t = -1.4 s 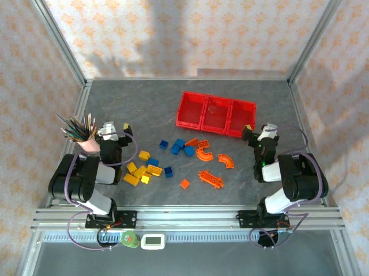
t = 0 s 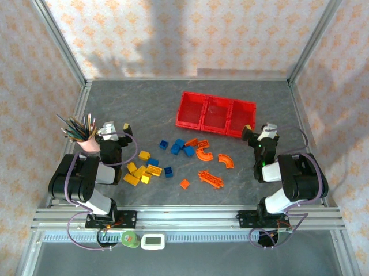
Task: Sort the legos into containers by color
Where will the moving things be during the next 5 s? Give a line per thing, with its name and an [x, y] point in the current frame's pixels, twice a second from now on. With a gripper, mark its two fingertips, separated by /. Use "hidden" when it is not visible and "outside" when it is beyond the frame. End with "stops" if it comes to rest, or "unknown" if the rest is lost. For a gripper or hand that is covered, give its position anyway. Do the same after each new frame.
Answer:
orange rectangular brick: [203, 144] [203, 144] [203, 144] [203, 144] [203, 144] hidden hidden hidden hidden [193, 114] [192, 114]
robot's left gripper: [105, 128]/[125, 123] [102, 123]/[123, 118] [106, 121]/[123, 112] [125, 126]/[142, 119] [149, 134]/[166, 129] [149, 135]/[166, 130] [150, 134]/[167, 129] [150, 133]/[167, 127] [148, 124]/[166, 118] [143, 122]/[161, 115] [148, 125]/[165, 119]
robot's right gripper: [248, 128]/[267, 132] [252, 119]/[272, 125] [252, 115]/[267, 127] [229, 124]/[247, 132] [205, 144]/[221, 145] [198, 149]/[213, 147] [199, 148]/[211, 145] [202, 147]/[210, 145] [191, 114]/[199, 113] [188, 110]/[201, 109] [198, 123]/[213, 122]

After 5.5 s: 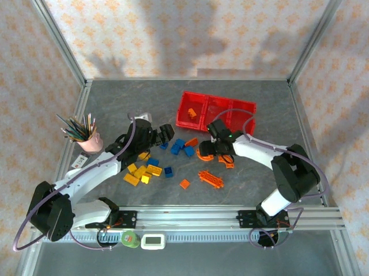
orange curved brick: [204, 155] [204, 155] [204, 159] [204, 160] [204, 160] [204, 145] [197, 122] [191, 113] [190, 115] [189, 117] [189, 118]
robot's left gripper: [153, 135]/[171, 128] [152, 137]/[168, 129] [151, 137]/[167, 130] [147, 137]/[164, 129] [146, 138]/[163, 130] [147, 136]/[164, 128] [147, 127]/[165, 119] [145, 122]/[163, 115] [146, 123]/[164, 116] [151, 132]/[169, 126] [151, 132]/[169, 126]
robot's right gripper: [203, 153]/[217, 151] [195, 155]/[209, 152] [194, 161]/[207, 157] [193, 161]/[206, 156] [196, 160]/[203, 157] [197, 149]/[202, 147] [190, 113]/[195, 112] [183, 104]/[193, 103] [193, 115]/[206, 115] [191, 137]/[204, 142] [190, 139]/[200, 144]

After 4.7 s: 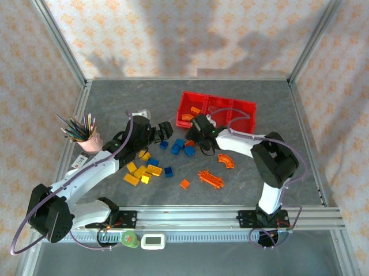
orange narrow brick: [191, 143] [191, 143] [191, 143] [191, 143] [189, 136] [189, 107] stops
blue square brick: [189, 151] [190, 152] [191, 153] [193, 158] stops
robot's left gripper: [151, 132]/[169, 126] [151, 132]/[169, 126] [150, 132]/[168, 126] [150, 132]/[168, 126] [149, 131]/[168, 125] [153, 124]/[171, 118] [154, 120]/[173, 114] [158, 129]/[176, 124] [168, 142]/[185, 136] stops
robot's right gripper: [190, 138]/[201, 144] [189, 138]/[198, 143] [191, 140]/[196, 143] [192, 139]/[194, 140] [192, 131]/[193, 132] [190, 100]/[191, 100] [186, 102]/[194, 105] [203, 119]/[215, 123] [211, 153]/[228, 158] [215, 156]/[233, 160] [216, 165]/[230, 167]

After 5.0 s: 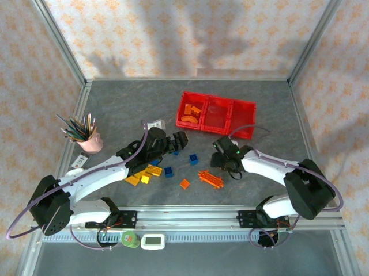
orange curved brick: [223, 163] [218, 155] [213, 148] [202, 131] [191, 113] [187, 111] stops
long orange chassis piece: [211, 179] [211, 179] [211, 179] [211, 179] [211, 179] [211, 179] [211, 179] [211, 181] [209, 184] [205, 189] [202, 180]
robot's left gripper: [168, 141]/[185, 135] [168, 141]/[185, 135] [166, 140]/[183, 133] [150, 130]/[167, 122] [147, 127]/[164, 119] [150, 128]/[166, 120] [160, 142]/[176, 135] [159, 145]/[175, 137] [156, 144]/[172, 136] [153, 146]/[169, 138] [152, 146]/[169, 138]
robot's right gripper: [215, 165]/[230, 167] [222, 168]/[229, 169] [216, 156]/[222, 156] [195, 122]/[200, 122] [189, 105]/[199, 106] [197, 119]/[210, 120] [204, 155]/[219, 155] [200, 174]/[216, 173] [195, 188]/[209, 185] [200, 188]/[209, 186] [200, 182]/[206, 180]

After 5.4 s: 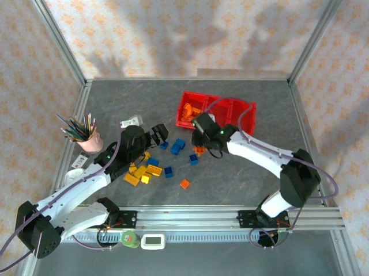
long orange chassis piece: [199, 144] [191, 107] [193, 107] [194, 109] [194, 110] [194, 110] [194, 110] [194, 110] [194, 110] hidden [194, 110]
small orange square brick: [184, 184] [184, 184] [184, 184] [184, 184] [184, 184] hidden hidden hidden hidden hidden [183, 113]
robot's left gripper: [147, 136]/[164, 127] [144, 126]/[161, 119] [145, 125]/[163, 117] [145, 130]/[161, 122] [149, 148]/[165, 141] [147, 152]/[162, 144] [146, 153]/[161, 144] [146, 152]/[161, 144] [146, 148]/[162, 140] [141, 134]/[158, 126] [143, 132]/[159, 125]
robot's right gripper: [196, 141]/[203, 141] [190, 103]/[196, 104] [187, 102]/[198, 103] [182, 123]/[197, 122] [183, 174]/[198, 167] [182, 188]/[196, 181] [180, 187]/[190, 181] [183, 185]/[188, 181] [178, 161]/[184, 158] [179, 116]/[185, 115] [185, 106]/[195, 105]

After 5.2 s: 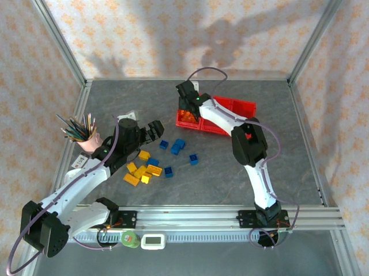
blue square brick: [194, 159] [194, 159] [194, 159] hidden hidden hidden hidden hidden hidden [210, 111] [210, 111]
robot's left gripper: [143, 132]/[160, 124] [145, 133]/[162, 126] [150, 146]/[166, 139] [150, 149]/[165, 141] [150, 147]/[165, 140] [151, 146]/[166, 139] [158, 133]/[175, 127] [159, 129]/[177, 124] [158, 128]/[175, 122] [152, 127]/[169, 121] [145, 140]/[162, 133]
robot's right gripper: [184, 105]/[195, 104] [186, 119]/[199, 118] [187, 146]/[202, 143] [189, 162]/[205, 159] [190, 161]/[198, 159] [193, 152]/[199, 151] [208, 115]/[214, 116] [211, 109]/[216, 110] [209, 106]/[217, 107] [202, 112]/[212, 113] [184, 139]/[197, 138]

